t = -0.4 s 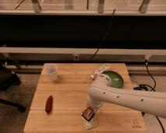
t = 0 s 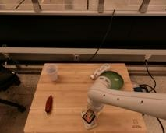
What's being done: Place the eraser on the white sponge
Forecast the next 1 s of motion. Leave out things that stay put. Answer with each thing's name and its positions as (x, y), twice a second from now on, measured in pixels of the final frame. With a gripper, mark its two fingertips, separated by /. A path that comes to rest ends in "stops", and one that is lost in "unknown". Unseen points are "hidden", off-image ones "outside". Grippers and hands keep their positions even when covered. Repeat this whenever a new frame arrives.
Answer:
robot's right gripper: (94, 116)/(88, 111) (99, 122)/(83, 110) (99, 123)/(82, 110)

